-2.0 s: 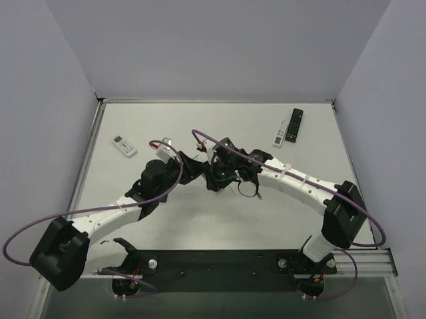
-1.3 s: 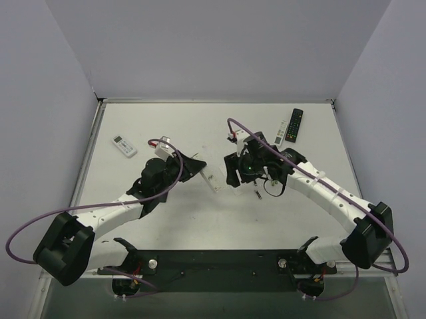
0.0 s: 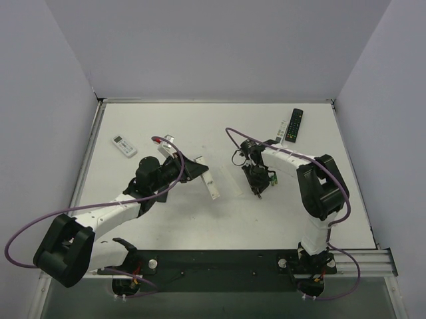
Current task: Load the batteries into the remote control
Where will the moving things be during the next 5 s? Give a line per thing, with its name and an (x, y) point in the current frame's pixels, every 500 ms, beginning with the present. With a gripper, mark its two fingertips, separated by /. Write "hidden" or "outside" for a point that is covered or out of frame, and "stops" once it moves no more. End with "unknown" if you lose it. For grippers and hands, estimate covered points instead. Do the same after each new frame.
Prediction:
white remote with open battery compartment: (208, 177) (209, 176) (210, 173) (211, 167) (211, 165) (212, 165) (212, 164) (212, 164) (215, 163) (217, 165) (218, 167)
small dark battery: (258, 195) (251, 185) (239, 177) (221, 173) (218, 175) (218, 175) hidden hidden (222, 176) (222, 179) (222, 182)
robot's left gripper: (204, 167)/(207, 167) (205, 167)/(207, 166) (207, 161)/(209, 161) (208, 156)/(210, 155) (209, 153)/(210, 152) (209, 154)/(211, 152) (210, 153)/(211, 152) (210, 153)/(211, 152) (214, 151)/(216, 151) (217, 154)/(218, 154) (219, 155)/(221, 155)
robot's right gripper: (255, 193)/(260, 192) (255, 192)/(258, 191) (231, 169)/(233, 168) (219, 171)/(221, 169) (217, 173)/(219, 171) (216, 174)/(219, 171) (214, 176)/(220, 171) (215, 177)/(227, 166) (226, 174)/(235, 156) (225, 174)/(226, 161) (220, 177)/(219, 169)

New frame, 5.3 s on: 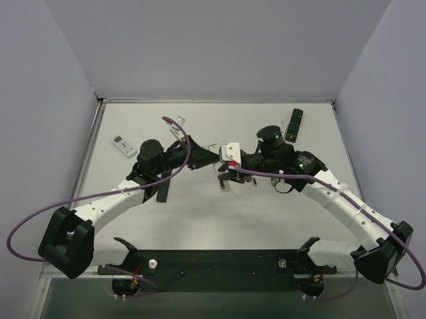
white remote with open battery compartment: (218, 167) (218, 167) (220, 166) (219, 164) (216, 165) (215, 164) (211, 165) (207, 163) (207, 160) (210, 159) (211, 158)
small dark battery: (222, 183) (222, 183) (224, 181) (224, 180) (221, 179) hidden hidden (214, 175) (214, 173) (217, 175) (218, 174)
robot's left gripper: (219, 157)/(221, 156) (220, 156)/(221, 156) (220, 153)/(221, 153) (219, 152)/(220, 152) (217, 154)/(219, 153) (215, 153)/(217, 152) (208, 155)/(211, 153) (200, 153)/(203, 151) (204, 148)/(206, 148) (208, 148)/(209, 148) (209, 145)/(210, 146)
robot's right gripper: (218, 176)/(218, 170) (218, 177)/(218, 173) (219, 175)/(219, 171) (219, 177)/(220, 170) (214, 184)/(216, 173) (211, 189)/(217, 170) (206, 189)/(215, 169) (209, 197)/(218, 174) (221, 175)/(238, 153) (214, 169)/(228, 158) (213, 166)/(222, 159)

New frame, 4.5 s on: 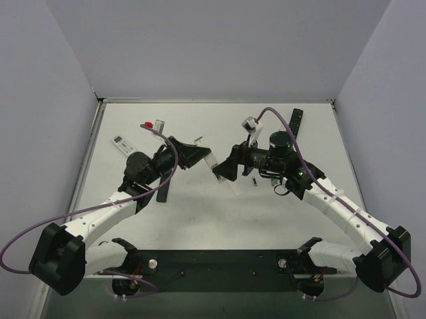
white remote with open battery compartment: (210, 159) (211, 158) (211, 160) (206, 170) (202, 179) (198, 183) stops
small dark battery: (218, 175) (218, 174) (218, 175) (212, 183) (207, 192) (202, 196) stops
small dark battery: (254, 181) (254, 181) (254, 181) (254, 181) (254, 181) (254, 181) (254, 181) (261, 197) hidden hidden hidden
robot's left gripper: (208, 148)/(209, 148) (209, 145)/(210, 146) (210, 146)/(211, 147) (202, 161)/(205, 161) (200, 169)/(203, 169) (196, 172)/(199, 172) stops
robot's right gripper: (214, 169)/(227, 158) (214, 166)/(223, 160) (215, 169)/(223, 163) (233, 154)/(249, 150) (250, 160)/(271, 161) (249, 174)/(261, 173) (251, 177)/(257, 177) (261, 193)/(264, 193) (259, 195)/(268, 200) (253, 201)/(262, 205) (243, 196)/(255, 201)

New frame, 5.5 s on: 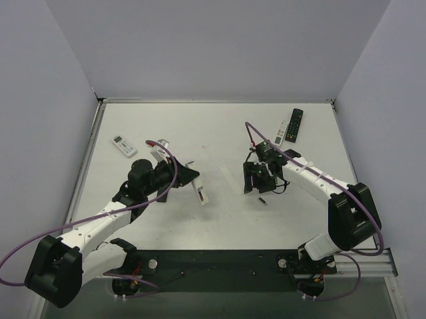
white remote with open battery compartment: (197, 183) (197, 182) (198, 182) (199, 179) (205, 177) (209, 174) stops
small dark battery: (201, 195) (202, 195) (202, 195) (204, 192) (210, 190) (215, 186) (217, 185) (219, 185) (219, 185) (219, 185) (217, 183)
small dark battery: (262, 201) (263, 201) (263, 201) (259, 201) (232, 183) (222, 185) (221, 184) (221, 185) (222, 184) (221, 183) (219, 182)
robot's left gripper: (195, 172)/(198, 172) (195, 172)/(198, 172) (195, 171)/(198, 171) (196, 169)/(199, 169) (201, 167)/(203, 166) (207, 163)/(208, 162) stops
robot's right gripper: (246, 193)/(259, 192) (259, 200)/(267, 198) (261, 203)/(267, 201) (258, 204)/(260, 203) (228, 178)/(231, 177) (221, 188)/(223, 187) (220, 187)/(223, 186) (220, 188)/(224, 186) (218, 185)/(224, 183) (218, 181)/(227, 177) (227, 180)/(234, 172)

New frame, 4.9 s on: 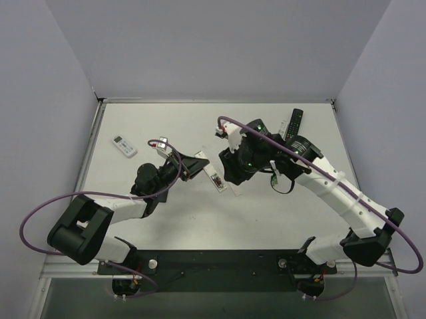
robot's right gripper: (226, 178)/(233, 171) (224, 187)/(227, 181) (221, 187)/(223, 182) (220, 188)/(221, 184) (220, 188)/(221, 185) (219, 186)/(221, 184) (219, 185)/(220, 184) (219, 184)/(221, 182) (220, 178)/(224, 174) (219, 169)/(228, 164) (213, 177)/(218, 175)

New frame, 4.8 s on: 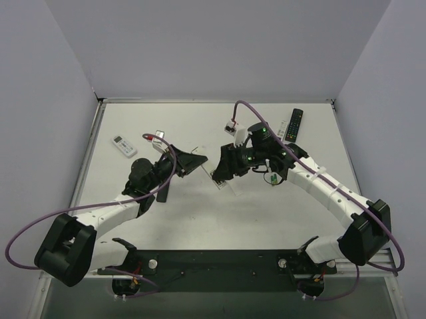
white remote with open battery compartment: (209, 168) (207, 169) (204, 171) (201, 171) (199, 169) (206, 163) (205, 167) (203, 173) (208, 180) (214, 192) (217, 200)
small dark battery: (216, 179) (214, 180) (212, 181) hidden hidden (216, 169) (214, 174) (215, 180) (220, 185) hidden hidden
small dark battery: (219, 177) (217, 179) (215, 179) hidden hidden (218, 167) (215, 172) (216, 178) (221, 183) hidden hidden
robot's left gripper: (205, 158)/(206, 157) (204, 159)/(205, 158) (199, 163)/(201, 160) (196, 163)/(197, 161) (193, 163)/(197, 158) (180, 154)/(185, 149) (189, 158)/(192, 165) (194, 167)/(194, 177) (190, 169)/(191, 182) (167, 169)/(178, 178) (152, 169)/(166, 173)
robot's right gripper: (214, 177)/(222, 173) (213, 176)/(220, 173) (207, 182)/(221, 172) (203, 190)/(215, 176) (209, 183)/(214, 177) (217, 178)/(221, 173) (214, 182)/(218, 177) (216, 187)/(219, 180) (223, 191)/(225, 184) (230, 210)/(232, 203) (228, 210)/(230, 204)

